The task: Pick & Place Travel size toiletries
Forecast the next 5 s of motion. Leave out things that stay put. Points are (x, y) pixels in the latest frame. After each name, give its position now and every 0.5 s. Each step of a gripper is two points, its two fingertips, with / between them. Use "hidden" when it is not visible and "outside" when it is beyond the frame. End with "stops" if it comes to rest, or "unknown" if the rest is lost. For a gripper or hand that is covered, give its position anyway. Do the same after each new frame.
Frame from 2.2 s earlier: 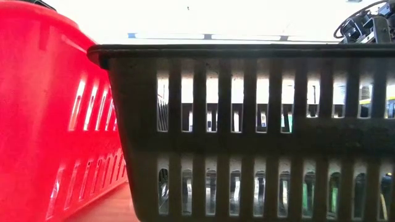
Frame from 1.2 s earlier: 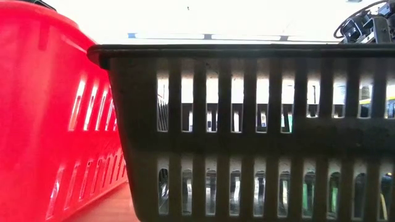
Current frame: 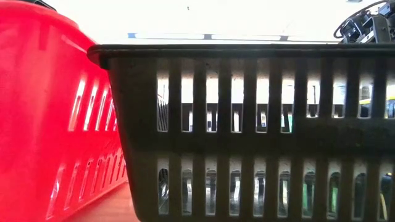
left gripper: outside outside outside outside outside outside (111, 83)/(105, 83) (110, 87)/(104, 87) (109, 90)/(103, 90) (108, 94)/(102, 94) (102, 111)/(99, 108)
right gripper: (327, 76)/(330, 76) (324, 75)/(327, 76) (322, 74)/(325, 75) (313, 65)/(315, 66) (294, 47)/(296, 49) (279, 30)/(280, 34) (275, 10)/(276, 16) (275, 11)/(276, 17) stops

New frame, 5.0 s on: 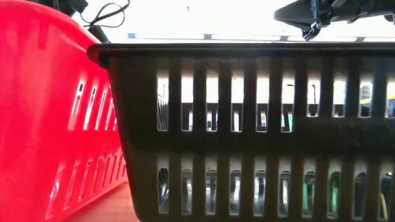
left gripper: (102, 111)/(99, 108) (102, 112)/(99, 109) (100, 124)/(102, 120) (99, 134)/(106, 131) (102, 141)/(111, 138) (106, 148)/(116, 145) (108, 154)/(120, 151) stops

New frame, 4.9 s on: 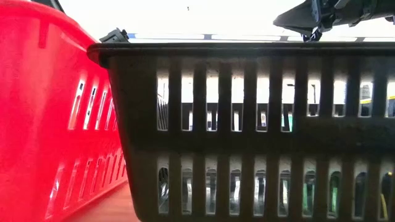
green toiletry package: hidden hidden hidden hidden hidden hidden hidden hidden hidden (127, 54) (98, 25)
left gripper: (108, 154)/(120, 151) (108, 154)/(120, 151) (111, 149)/(123, 145) (114, 143)/(126, 140) (116, 151)/(127, 148) (116, 153)/(127, 150) (119, 153)/(125, 151) (119, 125)/(124, 124) (118, 90)/(123, 90) (117, 55)/(122, 55) (86, 27)/(92, 26)

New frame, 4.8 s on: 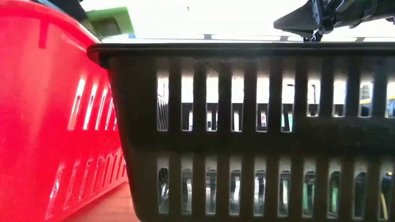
green toiletry package: (106, 25) (85, 25) (65, 26) (60, 58) (56, 100) (50, 168) (48, 180) stops
left gripper: (94, 30)/(99, 28) (74, 22)/(81, 22) (54, 15)/(63, 15) (50, 36)/(66, 36) (44, 52)/(70, 52) (37, 52)/(80, 52) (42, 55)/(81, 59) (67, 45)/(93, 63) (105, 17)/(116, 34) (157, 30)/(133, 28) (155, 42)/(139, 42)

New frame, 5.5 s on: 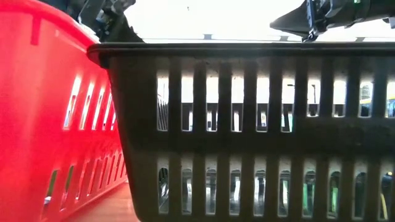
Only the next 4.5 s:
left gripper: (154, 54)/(145, 55) (141, 56)/(134, 57) (126, 58)/(120, 59) (106, 66)/(102, 66) (105, 69)/(101, 69) (105, 69)/(101, 69) (105, 69)/(101, 69) (105, 72)/(101, 72) (110, 78)/(105, 78) (119, 83)/(114, 83)
right gripper: (270, 23)/(270, 27) (269, 27)/(269, 31) stops

